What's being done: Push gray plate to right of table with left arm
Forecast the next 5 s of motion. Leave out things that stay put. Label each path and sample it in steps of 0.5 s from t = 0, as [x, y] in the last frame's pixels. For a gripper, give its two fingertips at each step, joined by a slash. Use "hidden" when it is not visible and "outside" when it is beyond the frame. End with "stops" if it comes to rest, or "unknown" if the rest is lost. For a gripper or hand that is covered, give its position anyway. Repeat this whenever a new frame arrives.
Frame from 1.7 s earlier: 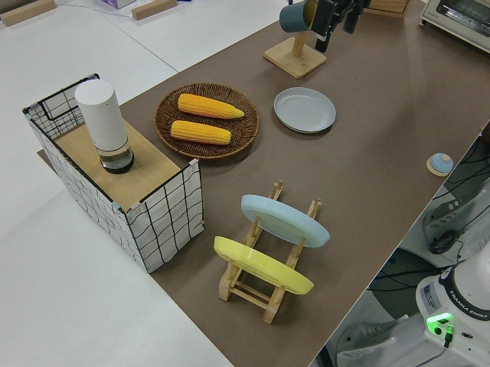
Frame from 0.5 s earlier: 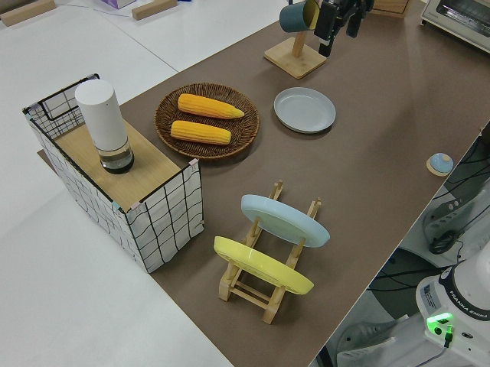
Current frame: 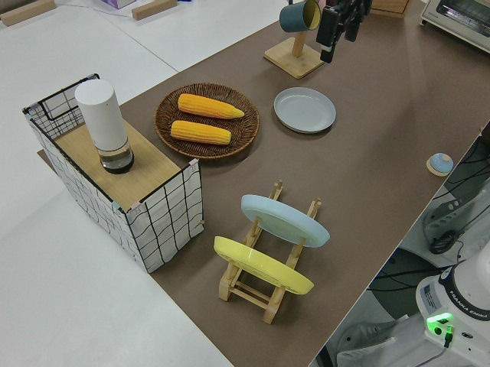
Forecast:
black robot gripper: [326, 61]/[350, 41] [323, 76]/[344, 55] [320, 92]/[338, 70] [311, 113]/[326, 90] [315, 125]/[324, 101] [318, 136]/[322, 112] [315, 142]/[318, 117] [313, 145]/[315, 120] [311, 146]/[313, 123] [307, 140]/[309, 130] [308, 138]/[310, 130]

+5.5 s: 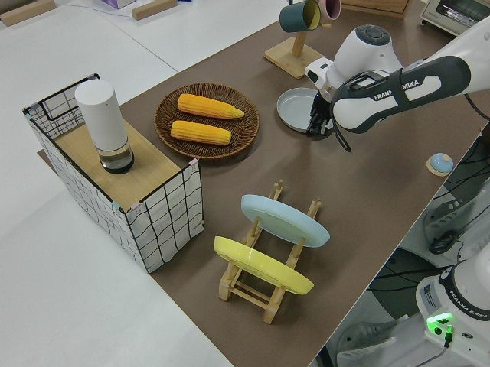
gray plate: [308, 110] [327, 101] [346, 91] [361, 83] [367, 76] [384, 71] [395, 68] stops
black robot gripper: [309, 135]/[310, 131] [330, 124]/[331, 120] [351, 112]/[352, 108] [368, 102]/[368, 98] [375, 95]/[376, 91] [392, 89]/[392, 85] [402, 85]/[400, 81] [401, 86]/[398, 77] [393, 74]/[389, 62] [385, 62]/[380, 47] [371, 53]/[369, 37]

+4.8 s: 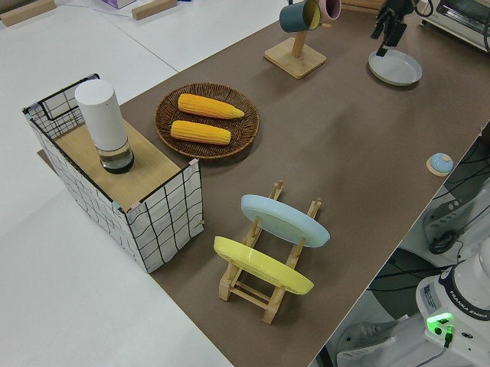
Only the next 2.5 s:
black robot gripper: [380, 55]/[374, 38] [357, 50]/[362, 35] [334, 45]/[350, 32] [315, 48]/[339, 35] [305, 65]/[332, 49] [300, 74]/[328, 57]

